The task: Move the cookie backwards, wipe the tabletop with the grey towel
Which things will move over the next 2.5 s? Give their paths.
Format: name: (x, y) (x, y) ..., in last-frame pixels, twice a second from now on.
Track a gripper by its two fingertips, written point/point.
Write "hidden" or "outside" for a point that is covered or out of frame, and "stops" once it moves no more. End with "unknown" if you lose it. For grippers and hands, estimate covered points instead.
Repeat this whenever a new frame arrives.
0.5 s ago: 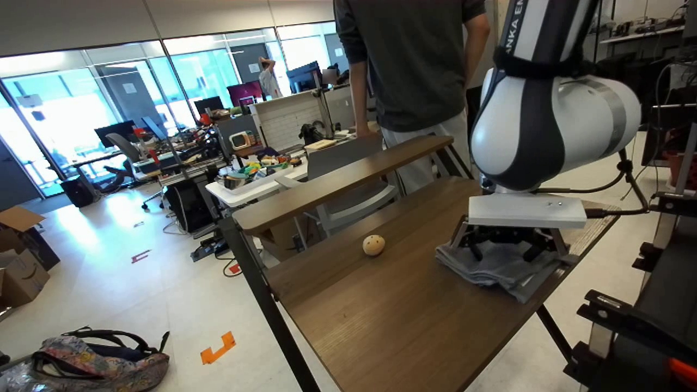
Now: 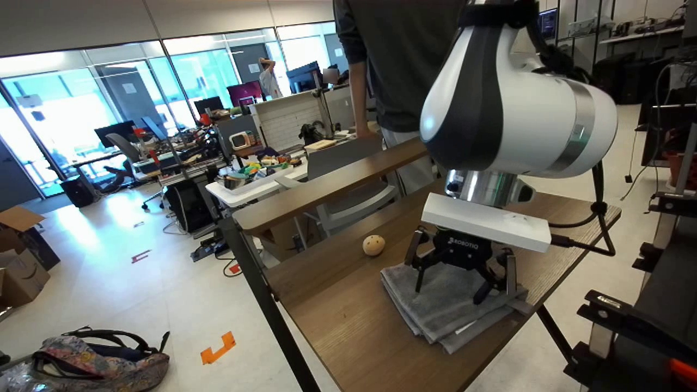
grey folded towel: (450, 298) (449, 274) (456, 241) (463, 211) (448, 213) (440, 215)
gripper: (477, 307)/(422, 290) (467, 313)/(415, 294) (469, 254)/(431, 237) (480, 218)/(452, 200) (469, 220)/(442, 201) (439, 229)/(410, 209)

